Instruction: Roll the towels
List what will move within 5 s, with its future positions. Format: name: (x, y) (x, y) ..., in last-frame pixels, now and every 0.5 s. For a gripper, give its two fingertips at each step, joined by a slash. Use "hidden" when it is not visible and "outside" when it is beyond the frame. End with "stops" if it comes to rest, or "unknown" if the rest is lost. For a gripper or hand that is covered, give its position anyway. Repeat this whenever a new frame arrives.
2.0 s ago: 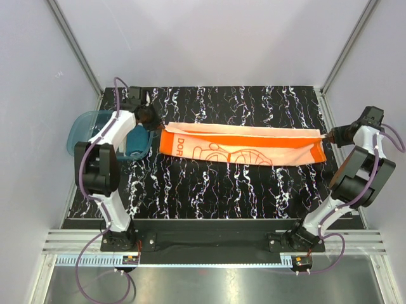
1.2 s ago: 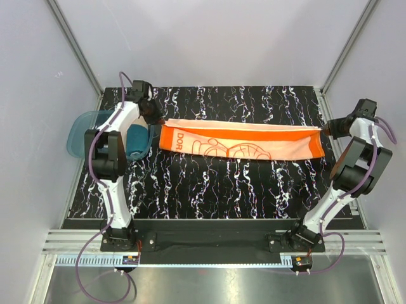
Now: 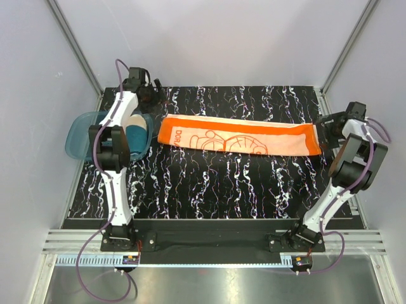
orange and peach printed towel: (240, 136) (240, 136) (239, 136) (239, 136) (239, 137) (239, 138) (235, 138) (224, 134) (214, 135) (209, 135) (208, 135)
robot's left gripper: (154, 110)/(168, 102) (159, 123)/(175, 117) (156, 135)/(172, 131) (158, 136)/(174, 132) (158, 136)/(174, 132) (163, 139)/(179, 136) (163, 140)/(179, 137) (153, 152)/(170, 149) (147, 155)/(165, 151) stops
robot's right gripper: (317, 125)/(321, 144) (316, 141)/(323, 159) (310, 144)/(316, 157) (312, 146)/(315, 153) (318, 157)/(318, 157) (327, 165)/(327, 165) (292, 118)/(292, 118) (230, 92)/(230, 92) (195, 106)/(195, 106) (177, 124)/(177, 124) (166, 136)/(180, 140)

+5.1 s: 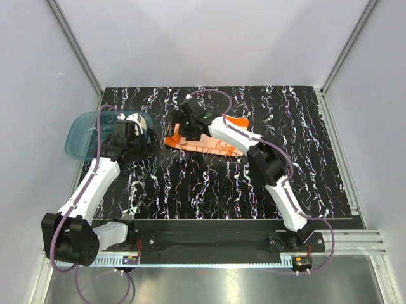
orange and peach printed towel: (208, 135) (207, 135) (207, 135) (215, 141) (226, 153) (227, 155) (226, 156) (223, 157) (220, 158) (218, 159) (217, 160)
robot's left gripper: (143, 155)/(161, 150) (143, 157)/(161, 153) (145, 160)/(163, 156) (155, 155)/(171, 152) (186, 148)/(199, 147) (189, 151)/(196, 150) (192, 145)/(192, 145) (185, 152)/(185, 152) (174, 160)/(182, 158) (165, 149)/(178, 147) (178, 129)/(190, 128)
robot's right gripper: (169, 136)/(186, 139) (236, 131)/(254, 140) (236, 148)/(249, 155) (249, 160)/(249, 160) (258, 177)/(258, 177) (258, 179)/(258, 179) (257, 180)/(257, 180) (254, 180)/(254, 180) (253, 181)/(253, 181) (254, 174)/(266, 181) (244, 174)/(244, 174)

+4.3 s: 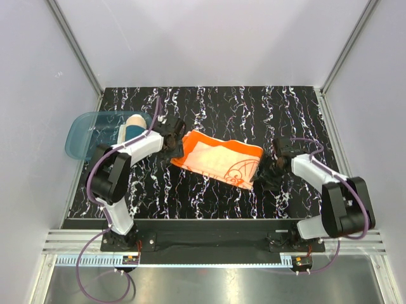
robot's left gripper: (166, 158)/(178, 157) (170, 134)/(184, 132) (190, 132)/(199, 132) (193, 136)/(196, 136) (191, 131)/(194, 132) (173, 131)/(189, 132) (174, 120)/(198, 124) (198, 139)/(220, 146) (232, 171)/(250, 187) (244, 178)/(259, 196) (248, 178)/(261, 198)
robot's right gripper: (251, 181)/(263, 188) (250, 166)/(250, 166) (241, 182)/(241, 182) (238, 182)/(238, 182) (236, 183)/(236, 183) (236, 182)/(237, 183) (241, 164)/(248, 168) (254, 160)/(273, 169) (263, 161)/(281, 172) (273, 155)/(293, 166) (278, 148)/(295, 163)

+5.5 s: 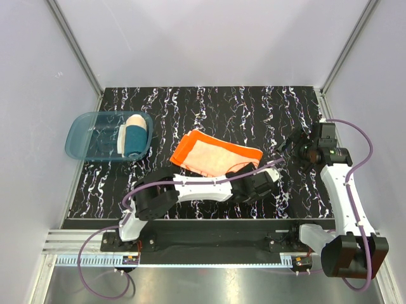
orange and peach printed towel: (215, 159) (215, 159) (215, 159) (216, 162) (217, 166) (216, 167) (215, 168) (214, 169) (212, 168) (208, 166) (207, 166)
robot's left gripper: (240, 177)/(251, 192) (243, 184)/(251, 195) (247, 186)/(247, 186) (243, 191)/(243, 191) (240, 192)/(240, 192) (238, 192)/(238, 192) (236, 192)/(236, 192) (226, 200)/(226, 200) (219, 196)/(219, 196) (216, 195)/(216, 195) (215, 195)/(215, 195)
robot's right gripper: (276, 149)/(292, 164) (275, 150)/(291, 164) (275, 150)/(291, 164) (271, 150)/(286, 164) (255, 167)/(269, 179) (253, 174)/(260, 179) (256, 174)/(257, 175) (261, 155)/(274, 161) (252, 159)/(253, 160) (237, 168)/(238, 169) (233, 172)/(234, 173)

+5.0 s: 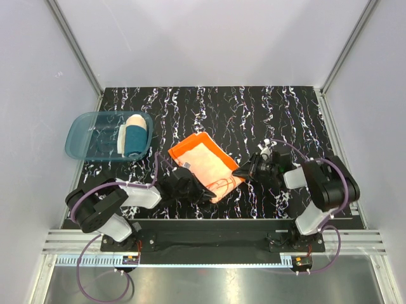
orange and peach printed towel: (207, 166) (207, 166) (207, 166) (207, 166) (206, 166) (206, 165) (209, 168) (216, 176) stops
robot's left gripper: (215, 195)/(215, 195) (212, 197)/(214, 195) (193, 191)/(204, 188) (219, 181)/(230, 188) (218, 186)/(227, 194) (211, 188)/(220, 194) (216, 193)/(218, 195) (226, 203)/(227, 204) (228, 203)/(230, 203) stops
robot's right gripper: (233, 173)/(233, 173) (231, 172)/(231, 173) (231, 171)/(232, 172) (231, 171)/(231, 171) (230, 170)/(230, 170) (230, 170)/(230, 170) (231, 163)/(235, 167) (251, 133)/(264, 140) (254, 176)/(267, 185) (238, 187)/(251, 196) (239, 189)/(242, 191)

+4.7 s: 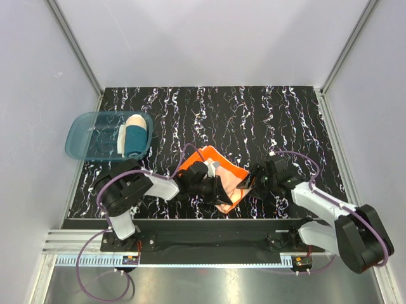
robot's left gripper: (231, 204)/(232, 204) (226, 203)/(231, 202) (217, 200)/(232, 206) (221, 195)/(234, 208) (225, 199)/(236, 211) (228, 202)/(231, 205) (229, 204)/(232, 206) (225, 201)/(228, 202) (222, 199)/(225, 199) (222, 198)/(224, 198) (216, 198)/(222, 197)
robot's right gripper: (238, 187)/(246, 193) (240, 188)/(242, 189) (240, 186)/(243, 187) (239, 186)/(242, 187) (239, 186)/(242, 187) (239, 186)/(242, 187) (236, 178)/(251, 183) (247, 145)/(261, 151) (232, 172)/(238, 177) (227, 175)/(231, 180) (224, 175)/(227, 178)

